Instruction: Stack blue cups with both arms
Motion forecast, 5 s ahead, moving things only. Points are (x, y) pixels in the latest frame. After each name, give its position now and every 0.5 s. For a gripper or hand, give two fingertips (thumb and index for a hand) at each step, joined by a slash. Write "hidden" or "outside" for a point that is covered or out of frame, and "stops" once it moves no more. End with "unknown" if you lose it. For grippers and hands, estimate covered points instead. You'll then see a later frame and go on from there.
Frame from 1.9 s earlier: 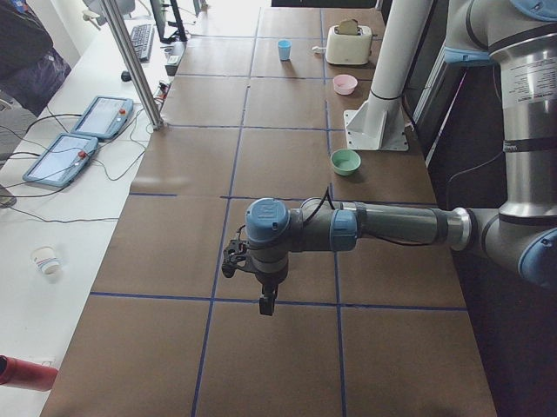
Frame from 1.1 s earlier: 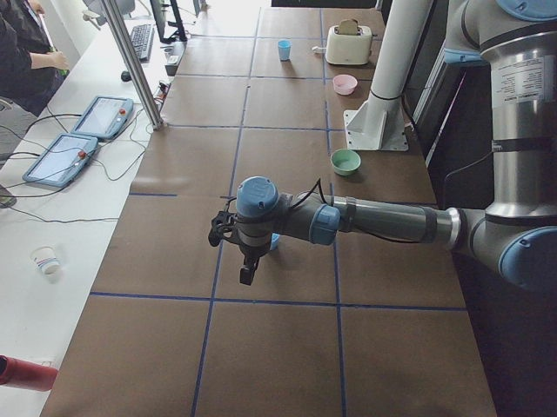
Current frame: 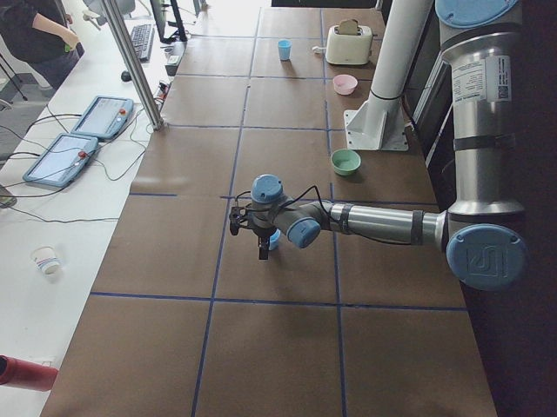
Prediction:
light blue cup: (270, 238) (269, 238) (265, 225) (263, 200) (268, 163) (274, 127) (275, 117) stops
robot's left gripper: (264, 257)/(265, 233) (271, 255)/(272, 234) (271, 244)/(271, 241) (259, 204)/(259, 203) (264, 143)/(264, 142) (275, 123)/(275, 123) (279, 126)/(278, 123) (278, 126)/(277, 111) (266, 145)/(270, 129) (238, 216)/(250, 196) (256, 308)/(265, 276)

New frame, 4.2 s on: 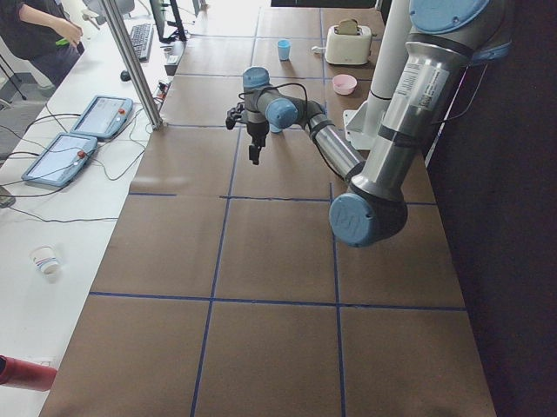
light blue cup: (284, 49) (284, 49) (284, 49) (284, 49) (284, 49) (284, 49) (284, 49) (279, 55) (275, 61) (275, 75) (276, 89)
human hand on the left: (79, 34)/(77, 43) outside outside outside outside (77, 3)/(80, 2) outside outside outside outside outside
robot's left gripper: (257, 164)/(263, 148) (234, 252)/(247, 227) (268, 316)/(275, 282) (274, 317)/(280, 283) stops
robot's right gripper: (298, 6)/outside (295, 8)/(291, 2) (291, 14)/(289, 7) (287, 26)/(286, 19) (284, 40)/(284, 33) (285, 49)/(285, 41) (286, 52)/(286, 47) (283, 52)/(283, 52) (277, 62)/(277, 61) (280, 81)/(280, 81) (286, 95)/(286, 95)

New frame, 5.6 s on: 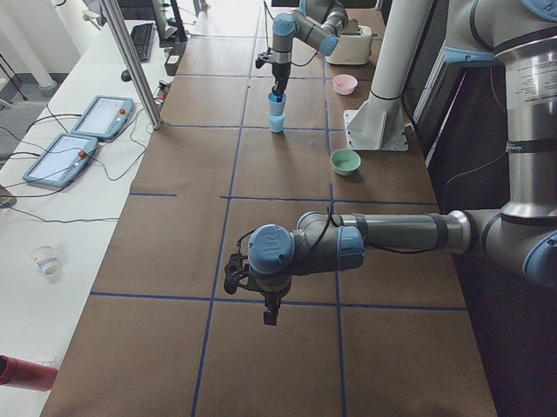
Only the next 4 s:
light blue cup: (277, 104) (276, 111) (276, 117) stops
robot's right gripper: (281, 103)/(281, 103) (280, 103)/(281, 103) (278, 106)/(282, 99) (265, 84)/(270, 74) (271, 40)/(270, 32) (292, 12)/(288, 5) (305, 8)/(302, 1) stops

